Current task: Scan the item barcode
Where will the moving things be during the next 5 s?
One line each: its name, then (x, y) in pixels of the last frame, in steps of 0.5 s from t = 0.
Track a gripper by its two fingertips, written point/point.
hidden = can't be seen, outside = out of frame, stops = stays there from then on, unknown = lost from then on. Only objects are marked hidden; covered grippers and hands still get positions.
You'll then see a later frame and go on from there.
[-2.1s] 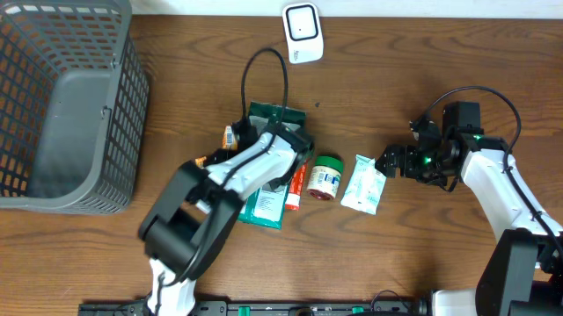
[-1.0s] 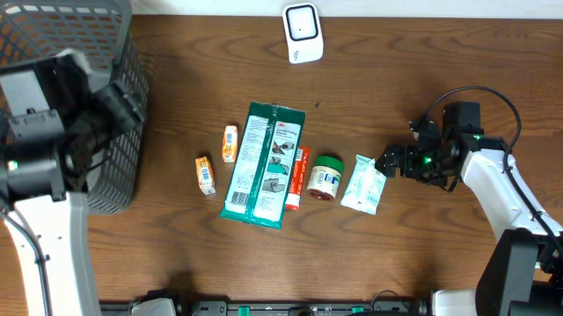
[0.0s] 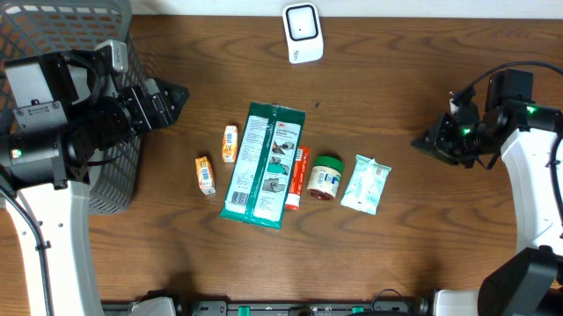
mint green wipes packet: (366, 184) (366, 184) (367, 183) (369, 182) (369, 179) (367, 174) (366, 169) (366, 169) (365, 169) (365, 168) (368, 156)
robot's right gripper: (413, 142)/(420, 147) (394, 152)/(426, 171) (374, 179)/(385, 184) (392, 150)/(392, 150) (358, 159)/(389, 168) (360, 203)/(370, 207) (384, 195)/(384, 195) (398, 180)/(400, 181) (382, 196)/(382, 196) (359, 197)/(359, 197) (378, 185)/(378, 185)

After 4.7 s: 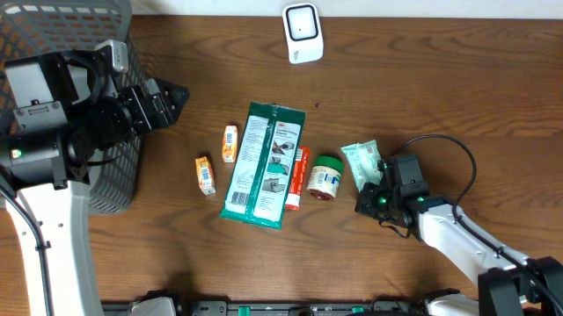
mint green wipes packet: (364, 168) (371, 148) (371, 148) (371, 148) (371, 148) (371, 148) (371, 148) (371, 148) (375, 151) (379, 153) (380, 154)
robot's left gripper: (152, 101)/(187, 94) (152, 101)/(187, 94) (152, 101)/(187, 94) (167, 85)/(202, 83) (289, 78)/(331, 93) (353, 102)/(354, 103) (357, 119)/(358, 119) (350, 130)/(351, 130) (355, 133)/(357, 134) (357, 141)/(358, 142) (364, 133)/(365, 133)
robot's right gripper: (359, 202)/(359, 202) (392, 171)/(392, 171) (405, 147)/(441, 164) (404, 153)/(441, 171) (429, 147)/(455, 167) (417, 164)/(437, 180) (396, 180)/(416, 195) (393, 173)/(412, 189) (392, 172)/(411, 187) (385, 168)/(405, 181) (387, 156)/(408, 167)

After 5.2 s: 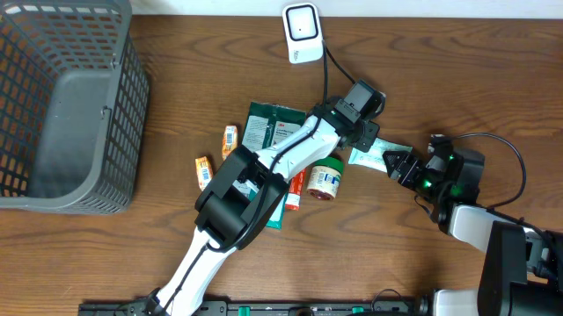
mint green wipes packet: (380, 154) (380, 154) (379, 154) (376, 154) (371, 149) (365, 151) (371, 135) (381, 115) (390, 95) (363, 55) (327, 11)
small jar with green lid: (325, 177) (325, 177) (325, 177) (325, 177) (325, 178) (329, 186) (330, 188) (331, 187) (332, 187) (329, 187) (326, 187)
robot's left gripper: (365, 131)/(366, 132) (361, 139)/(362, 140) (360, 139)/(361, 140) (358, 138)/(360, 138) (353, 125)/(354, 126) (308, 55)/(310, 55) (234, 78)/(238, 78) (230, 80)/(232, 80) (107, 62)/(115, 58) (54, 84)/(91, 56) (66, 100)/(104, 73)
robot's right gripper: (385, 155)/(404, 165) (382, 154)/(399, 162) (384, 155)/(397, 160) (380, 158)/(388, 160) (379, 153)/(379, 153) (378, 157)/(378, 157) (383, 154)/(383, 154) (390, 141)/(390, 141) (399, 103)/(399, 103) (344, 57)/(344, 56) (347, 16)/(347, 15)

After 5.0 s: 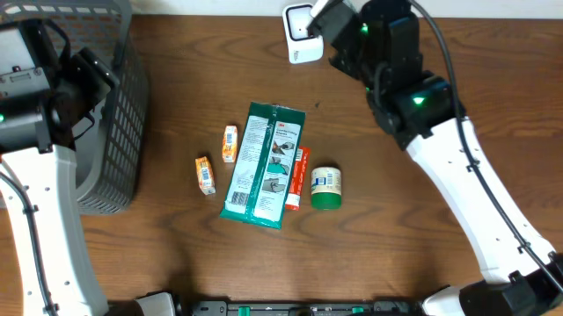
mint green wipes packet: (327, 11) (309, 5) (300, 28) (303, 24) (309, 12) (348, 37) (408, 86) (469, 136) (481, 149) (480, 149) hidden
robot's right gripper: (347, 16)/(347, 15) outside (295, 36)/(295, 36) (296, 29)/(296, 29) (299, 15)/(299, 15) (375, 9)/(375, 9) (494, 89)/(494, 89) (480, 139)/(502, 150) (484, 133)/(523, 153) (442, 113)/(463, 136) (350, 125)/(384, 135)

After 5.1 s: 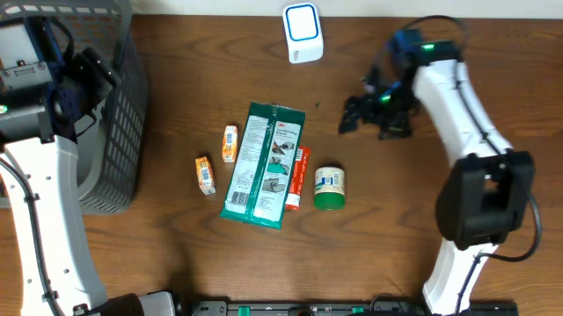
robot's right gripper: (338, 132)/(375, 138) (303, 158)/(345, 152) (313, 171)/(350, 171) (299, 187)/(337, 182) (307, 198)/(347, 197) (309, 199)/(348, 203) (314, 204)/(347, 208) (316, 204)/(345, 207) (317, 199)/(351, 198) (322, 205)/(358, 186) (323, 212)/(349, 195)

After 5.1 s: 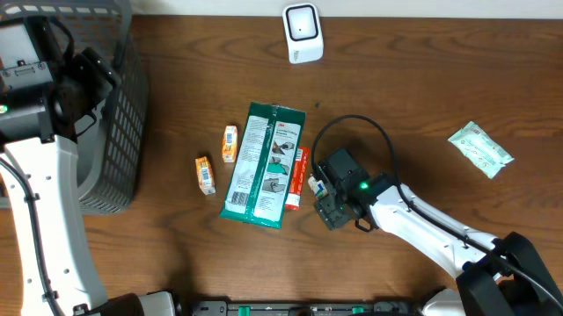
small jar with green lid: (330, 188) (330, 188) (332, 189) (342, 190) (361, 201) (362, 217) (362, 214) (362, 207) (359, 197) (355, 187) (351, 176)
robot's right gripper: (323, 212)/(349, 196) (322, 210)/(345, 195) (328, 212)/(347, 199) (338, 213)/(359, 200) (358, 220)/(381, 212) (353, 235)/(376, 229) (353, 233)/(375, 227) (355, 225)/(378, 219) (349, 226)/(371, 220) (341, 206)/(361, 197) (340, 197)/(372, 178)

